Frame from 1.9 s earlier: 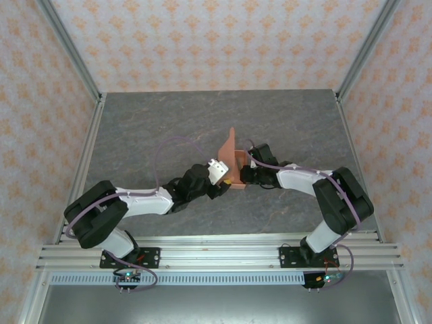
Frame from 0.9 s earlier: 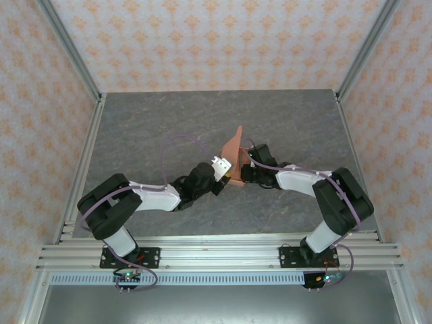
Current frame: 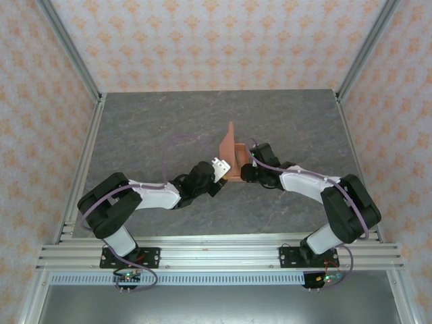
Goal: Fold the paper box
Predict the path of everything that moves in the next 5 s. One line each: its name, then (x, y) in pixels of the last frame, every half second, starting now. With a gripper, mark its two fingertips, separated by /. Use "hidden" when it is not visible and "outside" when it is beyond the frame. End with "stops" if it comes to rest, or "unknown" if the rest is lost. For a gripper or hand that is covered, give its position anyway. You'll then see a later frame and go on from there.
salmon paper box: (233, 157) (234, 159) (232, 160) (226, 162) (219, 163) (217, 159) (217, 153) (218, 154) (217, 153) (216, 150) (215, 137)
robot's left gripper: (219, 171)/(224, 177) (213, 168)/(223, 177) (207, 154)/(223, 161) (204, 140)/(219, 144) (211, 138)/(216, 141) (218, 138)/(218, 138) (220, 132)/(220, 132) (221, 134)/(221, 134) (219, 131)/(219, 131) (219, 128)/(221, 129) (199, 105)/(210, 113)
robot's right gripper: (244, 173)/(250, 173) (248, 169)/(256, 170) (244, 169)/(251, 170) (230, 179)/(237, 179) (243, 164)/(252, 163) (241, 147)/(250, 141) (235, 145)/(243, 137) (233, 136)/(236, 132) (230, 133)/(230, 133) (232, 132)/(232, 132) (235, 132)/(235, 132)

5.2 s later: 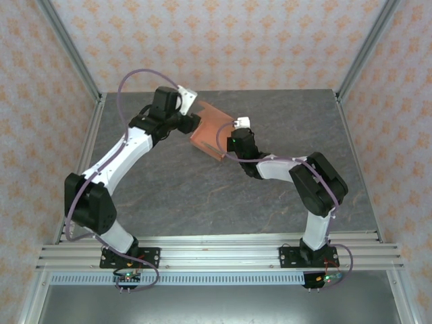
salmon paper box: (215, 132) (219, 131) (219, 131) (220, 130) (221, 130) (228, 133) (228, 135) (228, 141) (229, 148) (229, 152) (229, 156)
robot's left gripper: (183, 110)/(196, 117) (190, 119)/(203, 127) (205, 110)/(210, 114) (207, 113)/(210, 116) (210, 114)/(211, 114) (214, 118)/(214, 118) (212, 124)/(212, 124) (209, 135)/(209, 135) (208, 140)/(208, 140) (208, 147)/(208, 147) (206, 150)/(206, 150)
robot's right gripper: (236, 132)/(236, 132) (242, 130)/(242, 130) (242, 130)/(242, 130) (242, 130)/(242, 130) (242, 129)/(242, 129) (249, 126)/(249, 126) (250, 124)/(250, 124) (247, 130)/(247, 130) (246, 136)/(246, 136) (246, 140)/(246, 140) (245, 146)/(245, 146)

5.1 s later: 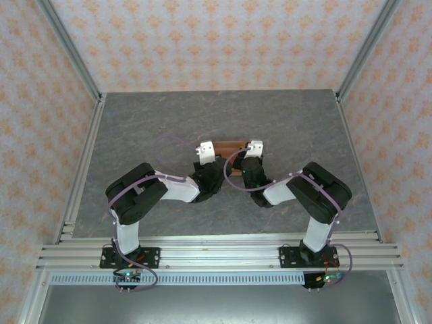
salmon paper box: (229, 157) (228, 159) (227, 161) (226, 162) (225, 163) (222, 162) (216, 155) (214, 154) stops
robot's left gripper: (206, 150)/(206, 150) (205, 151)/(205, 151) (205, 153)/(205, 153) (205, 154)/(205, 154) (205, 155)/(205, 155) (203, 155)/(203, 155) (193, 155)/(193, 155) (193, 155)/(193, 155) (193, 155)/(193, 155) (193, 156)/(193, 156) (192, 161)/(194, 160)
robot's right gripper: (245, 146)/(245, 146) (244, 148)/(244, 148) (244, 149)/(245, 149) (245, 153)/(247, 153) (245, 157)/(254, 157) (244, 160)/(260, 161) (248, 167)/(266, 168) (249, 128)/(268, 131) (224, 123)/(242, 125) (225, 142)/(240, 143) (225, 145)/(238, 147)

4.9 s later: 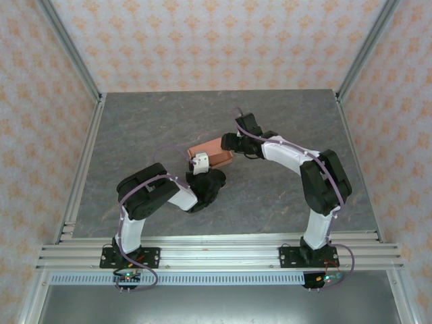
robot's left gripper: (193, 158)/(194, 158) (189, 164)/(195, 163) (186, 168)/(195, 167) (185, 171)/(198, 170) (184, 174)/(200, 175) (185, 180)/(201, 183) (180, 159)/(196, 159) (184, 160)/(198, 159) (183, 151)/(201, 152) (188, 143)/(204, 144) (196, 147)/(207, 147)

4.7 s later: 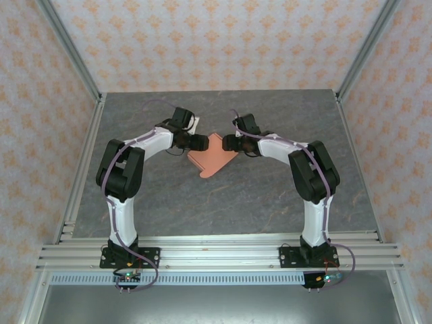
salmon paper box: (213, 155) (214, 156) (214, 158) (215, 160) (218, 161) (223, 162) (228, 163) (231, 164) (232, 164) stops
robot's left gripper: (192, 144)/(206, 145) (197, 148)/(207, 148) (196, 151)/(206, 150) (198, 154)/(206, 152) (203, 160)/(207, 158) (210, 164)/(214, 161) (217, 168)/(222, 165) (217, 168)/(223, 165) (217, 168)/(224, 165) (217, 168)/(224, 166) (194, 168)/(206, 168)
robot's right gripper: (226, 144)/(237, 144) (239, 141)/(255, 142) (229, 163)/(238, 169) (227, 159)/(228, 160) (230, 155)/(230, 156) (233, 154)/(234, 154) (233, 153)/(234, 154) (237, 153)/(238, 154) (236, 153)/(237, 153) (234, 151)/(234, 151) (232, 148)/(233, 149)

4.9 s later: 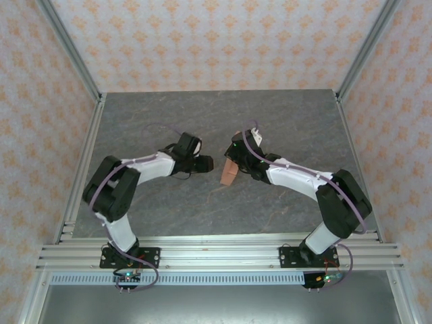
salmon paper box: (233, 161) (233, 161) (233, 161) (233, 160) (229, 158) (225, 155) (226, 161) (227, 169) stops
robot's left gripper: (200, 167)/(211, 166) (207, 176)/(222, 186) (219, 167)/(235, 182) (223, 165)/(235, 174) (225, 167)/(232, 173) (215, 160)/(222, 166) (215, 157)/(218, 164) (215, 166)/(216, 174) stops
robot's right gripper: (232, 148)/(233, 149) (232, 148)/(232, 148) (232, 148)/(233, 148) (232, 148)/(233, 148) (231, 145)/(236, 148) (247, 130)/(260, 135) (255, 147)/(265, 141) (252, 154)/(258, 145) (251, 160)/(255, 153) (252, 158)/(253, 156) (250, 154)/(250, 154)

